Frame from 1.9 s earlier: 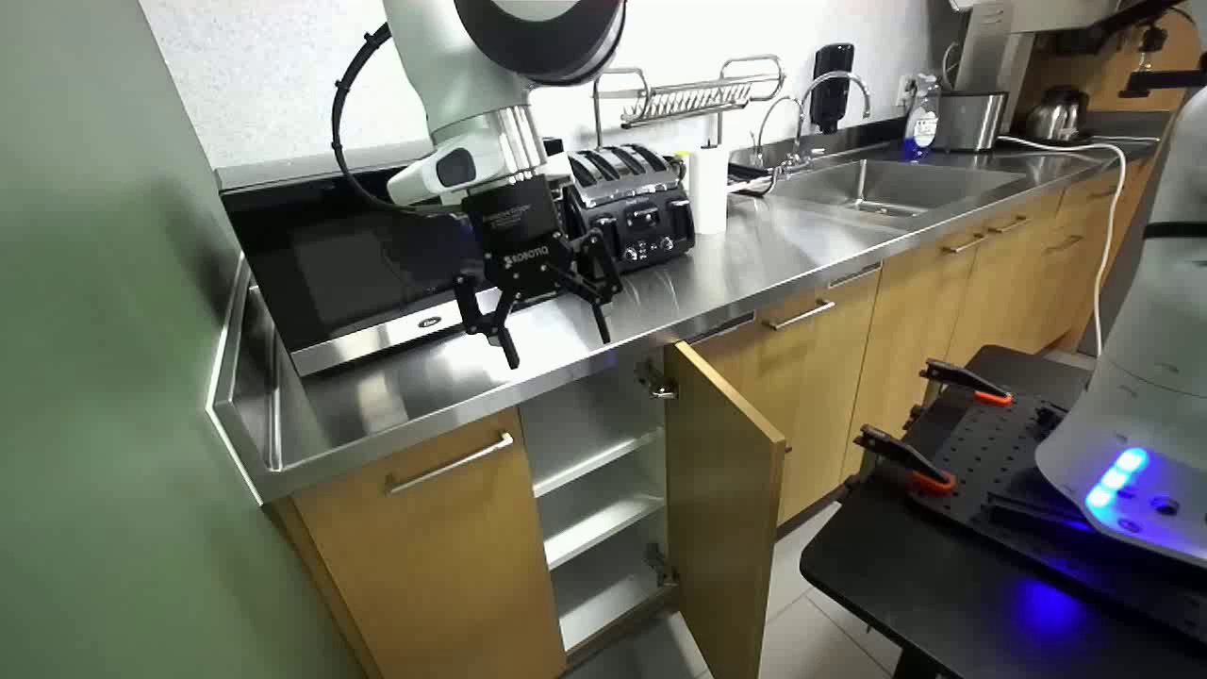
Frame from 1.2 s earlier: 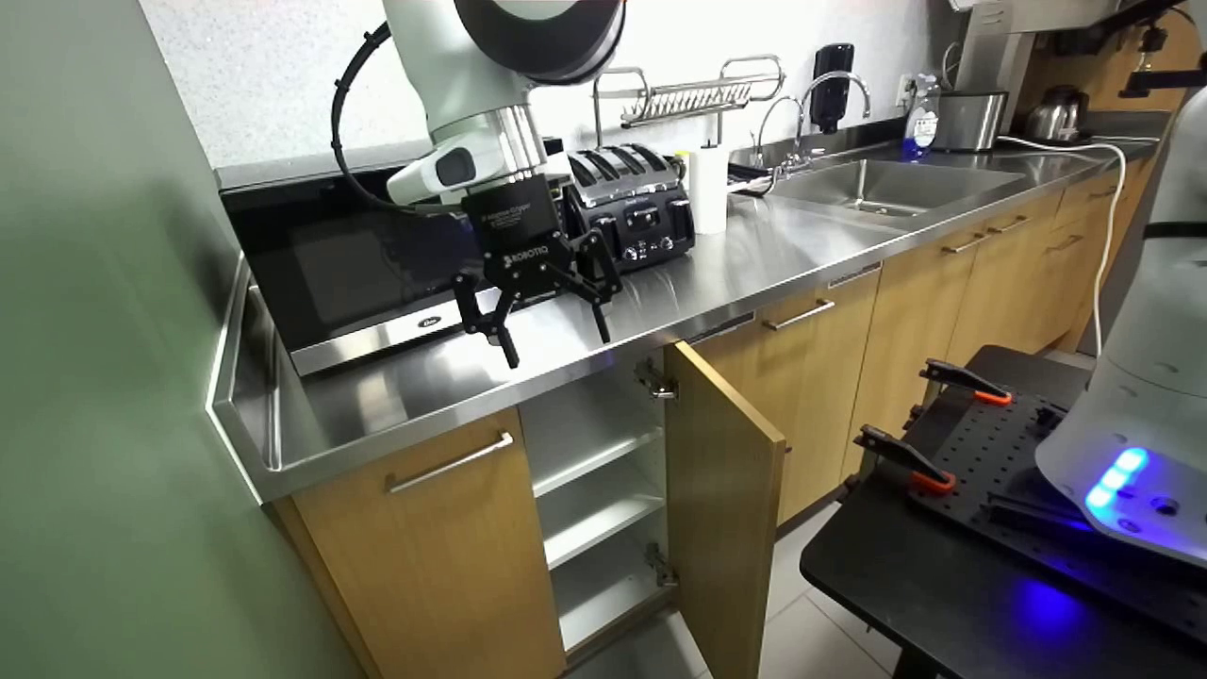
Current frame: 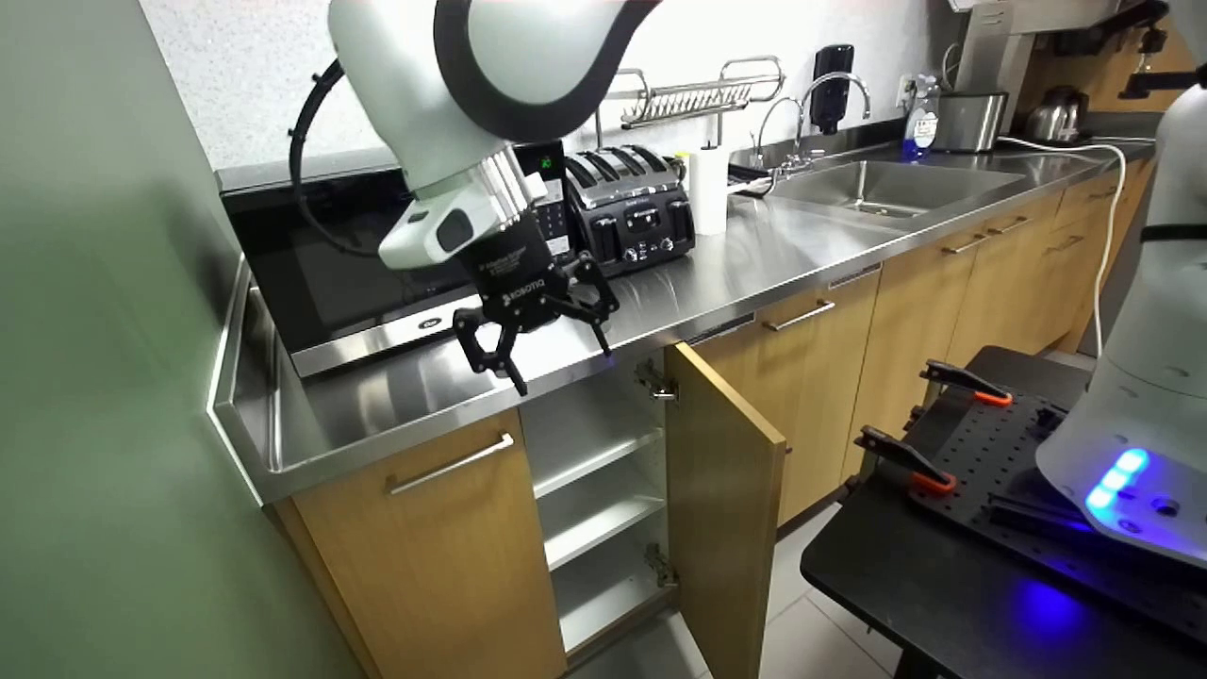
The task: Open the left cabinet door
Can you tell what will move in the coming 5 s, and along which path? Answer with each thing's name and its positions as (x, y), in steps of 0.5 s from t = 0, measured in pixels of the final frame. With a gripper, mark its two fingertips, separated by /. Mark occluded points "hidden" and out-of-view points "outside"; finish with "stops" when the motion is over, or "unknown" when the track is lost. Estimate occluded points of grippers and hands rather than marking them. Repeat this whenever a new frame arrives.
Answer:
gripper: (524, 388)/(600, 353) (534, 467)/(601, 416) (556, 469)/(611, 406) (572, 476)/(597, 398) (572, 449)/(584, 374) (554, 457)/(544, 385) (521, 458)/(497, 396) (520, 457)/(494, 397) (515, 487)/(500, 429) stops

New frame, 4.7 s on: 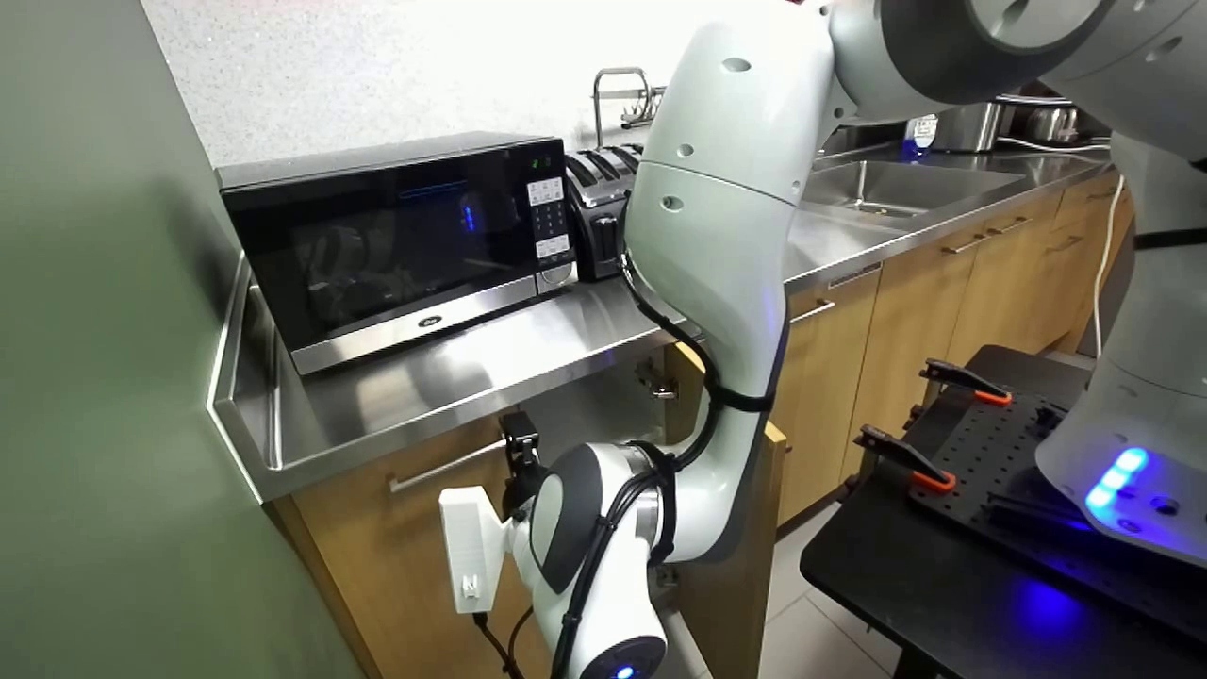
wooden cabinet door with metal handle: (441, 570) (441, 570) (441, 570) (441, 570) (442, 570) (442, 575) (426, 602) (410, 628) stops
gripper: (514, 480)/(507, 423) (506, 479)/(498, 425) (504, 474)/(492, 427) (494, 461)/(488, 443) (488, 451)/(486, 445) (491, 464)/(489, 457) (484, 519)/(482, 512) (434, 662)/(413, 616) outside/(381, 609) (393, 645)/(345, 540) (393, 485)/(382, 369)

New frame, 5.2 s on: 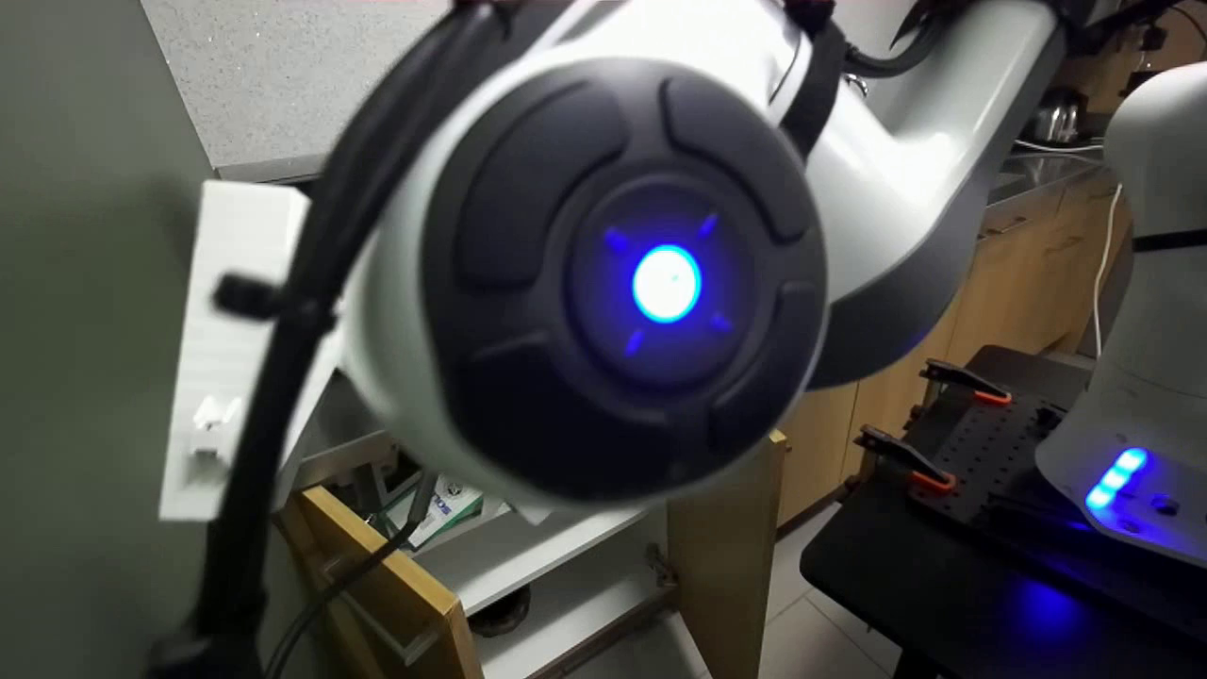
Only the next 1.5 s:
gripper: (407, 417)/(414, 306) (431, 336)/(475, 243) (439, 358)/(482, 265) (466, 341)/(525, 269)

